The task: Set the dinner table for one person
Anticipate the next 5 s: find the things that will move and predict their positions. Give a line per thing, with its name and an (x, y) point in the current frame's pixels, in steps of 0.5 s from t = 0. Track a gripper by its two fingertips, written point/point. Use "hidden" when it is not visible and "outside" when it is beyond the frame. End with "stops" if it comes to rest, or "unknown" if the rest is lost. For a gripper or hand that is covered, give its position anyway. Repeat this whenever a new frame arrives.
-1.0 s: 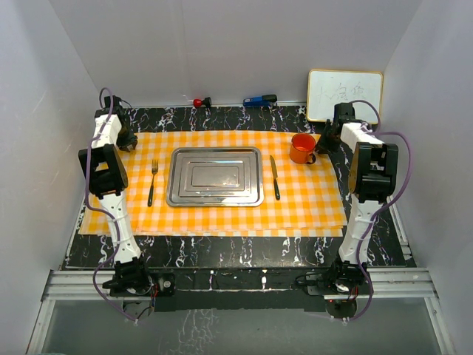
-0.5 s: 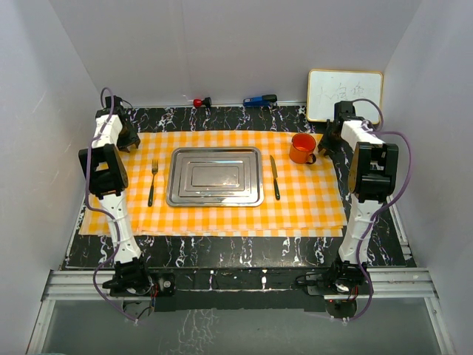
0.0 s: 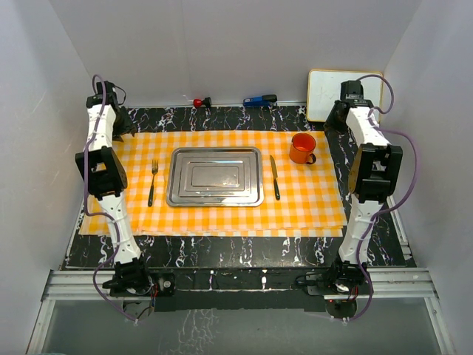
robot's left gripper: (123, 140)/(133, 136) (125, 149)/(135, 144) (130, 148)/(131, 148) (130, 147)/(130, 147) (128, 148)/(129, 148) (124, 149)/(131, 146) (117, 141)/(131, 134) (104, 122)/(122, 114) (98, 110)/(124, 100) (106, 122)/(130, 112) (109, 127)/(133, 116)
robot's right gripper: (327, 129)/(333, 132) (328, 142)/(330, 143) (326, 145)/(328, 146) (324, 149)/(325, 150) (324, 146)/(325, 147) (321, 144)/(325, 146) (329, 125)/(336, 128) (343, 94)/(351, 98) (331, 100)/(342, 103) (322, 104)/(333, 107) (313, 106)/(338, 112)

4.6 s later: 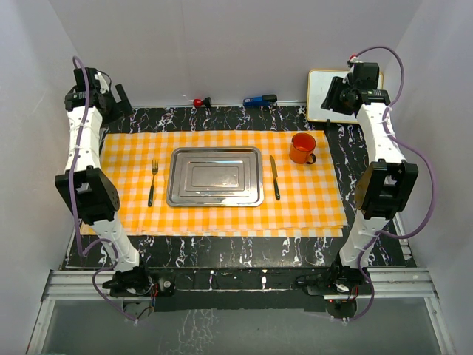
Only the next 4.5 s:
robot's left gripper: (107, 125)/(132, 114) (109, 131)/(133, 120) (107, 126)/(131, 115) (111, 142)/(136, 131) (107, 171)/(131, 158) (112, 163)/(134, 147) (113, 142)/(137, 130) (127, 160)/(151, 150) (129, 166)/(154, 157) (131, 167)/(156, 157)
robot's right gripper: (323, 106)/(333, 108) (314, 106)/(338, 112) (314, 109)/(338, 114) (320, 126)/(347, 130) (325, 155)/(352, 161) (329, 160)/(356, 167) (326, 123)/(355, 129) (316, 134)/(343, 137) (309, 142)/(334, 145) (307, 144)/(331, 147)

